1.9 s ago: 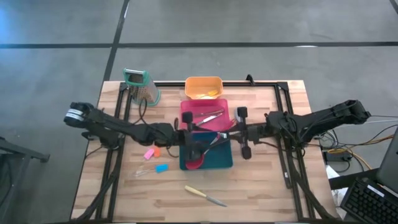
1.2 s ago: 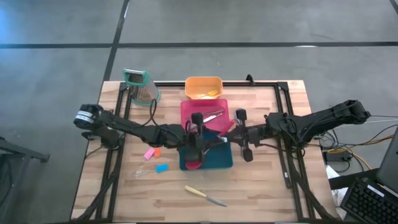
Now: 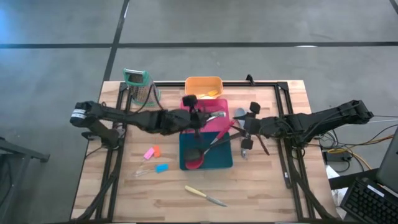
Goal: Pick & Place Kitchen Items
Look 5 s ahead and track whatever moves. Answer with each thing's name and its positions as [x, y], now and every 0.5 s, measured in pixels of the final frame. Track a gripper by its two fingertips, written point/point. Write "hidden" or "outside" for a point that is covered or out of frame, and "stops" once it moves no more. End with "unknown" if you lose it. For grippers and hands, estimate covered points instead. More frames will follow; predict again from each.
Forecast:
robot's left gripper: [212, 112]/[212, 113] [207, 98]/[208, 99] [207, 108]/[207, 109] [208, 112]/[208, 113] [206, 114]/[206, 115] [208, 110]/[209, 114] [209, 99]/[209, 104] [206, 89]/[207, 93] [203, 93]/[204, 97] [203, 93]/[204, 97] [202, 86]/[203, 90]
robot's right gripper: [231, 126]/[233, 119] [237, 123]/[238, 119] [238, 121]/[239, 119] [238, 121]/[238, 120] [239, 121]/[239, 120] stops

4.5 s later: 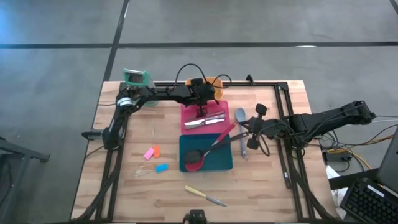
robot's left gripper: [203, 93]/[204, 97] [202, 86]/[203, 90] [195, 86]/[196, 90] [182, 97]/[184, 103] [173, 109]/[175, 114] stops
robot's right gripper: [239, 124]/[239, 123] [239, 124]/[239, 123] [239, 124]/[239, 123] [243, 125]/[243, 124] [255, 120]/[255, 120] [249, 122]/[250, 122] [245, 123]/[249, 122] [240, 130]/[247, 128] [240, 132]/[247, 130] [241, 130]/[248, 128] [247, 128]/[253, 126]

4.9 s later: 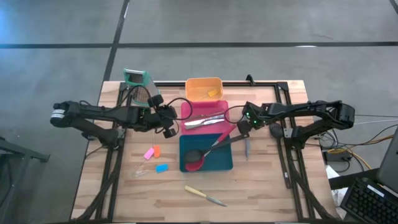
grey-blue serving spoon: [247, 131] [254, 131] [257, 130] [256, 130] [256, 130] [256, 130] [256, 130] [253, 128] [249, 126] stops
robot's right gripper: [245, 128]/[252, 126] [253, 127]/[256, 126] [254, 126]/[255, 126] [255, 127]/[256, 127] [265, 137]/[266, 137] [263, 146]/[269, 142] [267, 150]/[272, 146] [267, 151]/[269, 149] [265, 143]/[265, 143] [260, 139]/[260, 139] [258, 143]/[263, 140]

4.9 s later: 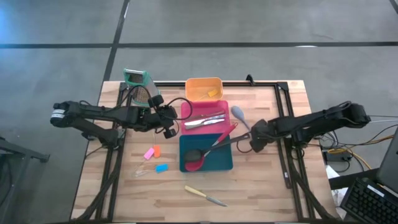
grey-blue serving spoon: [248, 126] [246, 126] [247, 126] [253, 118] [249, 106] [233, 105] [220, 123] [221, 139] [220, 152] [216, 149] [215, 146]
robot's right gripper: [260, 141]/[263, 139] [255, 144]/[260, 139] [258, 142]/[260, 140] [262, 138]/[264, 137] [256, 125]/[257, 124] [245, 123]/[246, 121] [243, 133]/[244, 130] [242, 149]/[242, 146] [241, 151]/[240, 148] [236, 146]/[235, 144] [234, 145]/[233, 140]

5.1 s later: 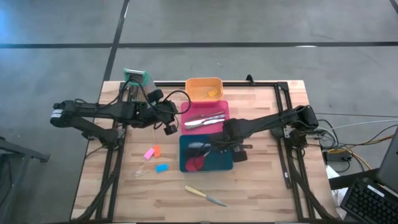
robot's left gripper: [175, 105]/[177, 110] [173, 112]/[174, 117] [163, 128]/[164, 132] [159, 147]/[160, 151] [163, 158]/[164, 161] [161, 163]/[162, 165] [160, 163]/[164, 168] [158, 163]/[164, 170] [157, 162]/[163, 170] [160, 166]/[163, 169] [164, 168]/[165, 169]
robot's right gripper: [235, 146]/[233, 139] [241, 145]/[241, 136] [244, 140]/[245, 135] [254, 136]/[254, 135] [254, 136]/[254, 136] [254, 135]/[254, 135] [251, 135]/[251, 134] stops

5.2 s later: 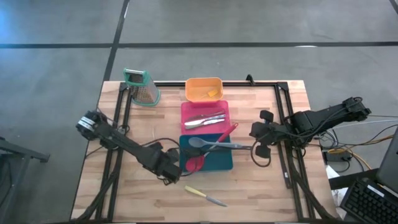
blue silicone spatula with clear handle: [154, 169] hidden hidden hidden [202, 83] [204, 88] [203, 93] [203, 95] stops
robot's left gripper: [166, 163]/[167, 164] [189, 137]/[190, 139] [204, 102]/[204, 104] [206, 80]/[207, 81] [212, 78]/[212, 79] [212, 83]/[212, 84] [210, 89]/[210, 90] [209, 88]/[211, 92] [206, 84]/[209, 89] [199, 84]/[202, 90] [192, 120]/[192, 128]

